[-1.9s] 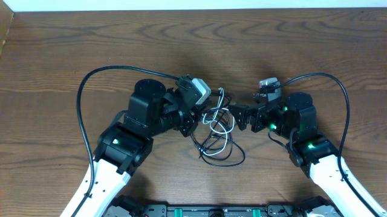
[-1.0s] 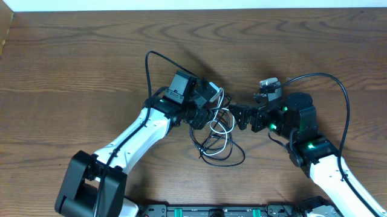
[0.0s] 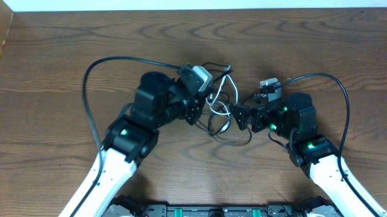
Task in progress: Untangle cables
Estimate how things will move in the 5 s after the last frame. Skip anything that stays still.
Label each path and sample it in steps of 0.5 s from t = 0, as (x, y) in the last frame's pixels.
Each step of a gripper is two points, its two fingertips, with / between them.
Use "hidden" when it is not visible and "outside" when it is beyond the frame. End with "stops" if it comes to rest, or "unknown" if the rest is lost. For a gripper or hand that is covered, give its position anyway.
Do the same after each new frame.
white cable: (223, 99) (218, 110) (215, 101) (208, 94) (202, 92) (200, 95) (198, 99) (204, 105) (211, 110) (217, 112) (223, 117)
long black cable: (224, 115) (223, 122) (217, 112) (211, 110) (208, 109) (209, 111) (209, 114) (217, 119) (224, 124) (229, 125) (233, 128)
short black cable: (216, 99) (212, 107) (202, 98) (193, 94) (190, 94) (192, 96) (194, 98) (203, 103) (211, 108) (216, 109) (224, 111)
robot's left gripper: (211, 87)/(212, 88) (208, 81)/(209, 82) (195, 73)/(196, 74) (178, 63)/(179, 64) (175, 65)/(177, 66) (182, 69)/(183, 69) (194, 76)/(195, 77) (206, 86)/(207, 87) (212, 90)/(212, 91) (220, 98)/(220, 99) (224, 102)/(225, 103)
robot's right gripper: (231, 107)/(253, 99) (234, 107)/(258, 101) (237, 109)/(262, 104) (245, 112)/(269, 110) (234, 110)/(258, 103) (226, 115)/(246, 103) (225, 114)/(245, 102) (224, 105)/(243, 90) (225, 99)/(246, 84) (223, 98)/(243, 81) (241, 97)/(265, 95)

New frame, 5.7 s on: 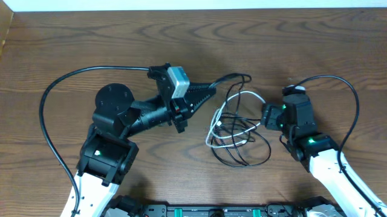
white cable: (232, 124) (219, 123) (207, 123) (203, 123) (203, 123) (203, 123) (203, 123) (203, 123) (198, 117) (187, 106) (190, 100)
long black cable: (239, 133) (235, 127) (229, 123) (228, 119) (229, 117) (229, 117) (229, 117) (229, 117) (227, 117) (224, 117) (222, 116)
short black cable: (235, 113) (221, 103) (211, 100) (209, 95) (209, 90) (209, 90) (209, 90) (209, 90) (208, 90) (206, 89) (205, 88)
robot's left gripper: (214, 87)/(215, 89) (192, 72)/(193, 73) (185, 71)/(186, 72) (186, 73)/(195, 77) (182, 82)/(197, 87) (189, 115)/(201, 128) (197, 118)/(208, 133) (205, 127)/(205, 127) (188, 103)/(189, 104) (174, 69)/(175, 69) (190, 58)/(191, 59)
robot's right gripper: (265, 106)/(285, 110) (280, 112)/(301, 120) (263, 101)/(286, 107) (255, 103)/(278, 107) (255, 104)/(278, 106) (254, 104)/(278, 106) (254, 104)/(278, 106) (254, 104)/(278, 106) (254, 104)/(278, 106) (254, 104)/(278, 106) (243, 106)/(263, 99)

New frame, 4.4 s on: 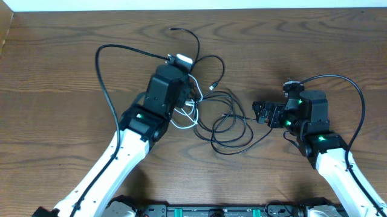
white cable: (187, 107) (187, 99) (203, 103) (216, 108) (230, 116) (238, 118) (226, 118) (219, 114) (212, 113) (216, 121) (222, 117)
robot's left gripper: (175, 73)/(176, 73) (184, 59)/(185, 60) (214, 63)/(215, 64) (240, 83)/(241, 84) (251, 93)/(252, 94) (251, 92)/(252, 94) (234, 86)/(235, 87) (226, 86)/(227, 87) (219, 85)/(220, 86) (229, 95)/(230, 96) (227, 91)/(241, 107)
robot's right gripper: (254, 104)/(278, 106) (244, 104)/(265, 99) (238, 109)/(256, 97) (223, 108)/(240, 90) (246, 91)/(267, 88) (263, 95)/(285, 100) (249, 96)/(276, 96) (231, 102)/(253, 86) (224, 104)/(244, 81) (229, 94)/(239, 81) (235, 86)/(235, 86)

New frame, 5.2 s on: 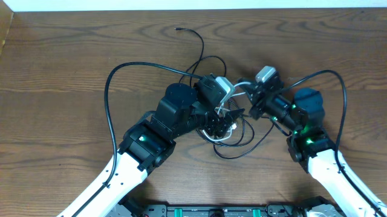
white cable: (225, 115) (269, 87) (329, 94) (374, 107) (383, 122) hidden hidden hidden hidden hidden hidden
robot's left gripper: (225, 88)/(244, 110) (224, 87)/(244, 111) (222, 91)/(242, 114) (217, 97)/(239, 122) stops
robot's right gripper: (241, 80)/(241, 80) (301, 57)/(301, 57) (381, 70)/(381, 70) outside outside outside outside outside outside outside outside

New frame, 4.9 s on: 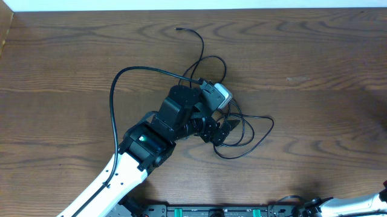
long black cable: (223, 118) (223, 118) (223, 118) (223, 118) (223, 118) (223, 118) (224, 112) (226, 106) (227, 99) stops
short black cable: (207, 89) (207, 89) (207, 89) (207, 89) (207, 89) (207, 89) (210, 87) (214, 84) (219, 82) (233, 73) (250, 62)
robot's left gripper: (217, 97)/(239, 122) (216, 99)/(238, 124) (212, 97)/(235, 121) (186, 84)/(214, 101) (146, 79)/(177, 86) (131, 83)/(163, 87) (132, 83)/(163, 87) (133, 84)/(164, 88) stops
robot's right gripper: outside outside (348, 76)/(362, 92) (296, 69)/(313, 76) (235, 82)/(252, 76) (214, 103)/(227, 93) (222, 114)/(228, 108) (226, 110)/(226, 110) (233, 73)/(233, 73) (258, 48)/(258, 48) (281, 21)/(281, 21)

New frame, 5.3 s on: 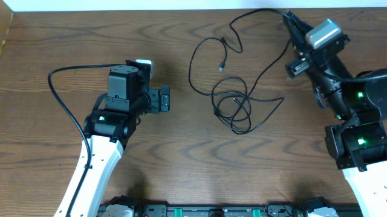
short black cable: (260, 55) (282, 51) (304, 47) (327, 42) (345, 55) (351, 67) (358, 78) (364, 90) (368, 104) (373, 118) (374, 123)
robot's left gripper: (139, 85)/(169, 89) (154, 87)/(181, 94) stops
robot's right gripper: (286, 18)/(286, 18) (311, 7)/(311, 7) outside outside outside outside outside outside outside outside outside

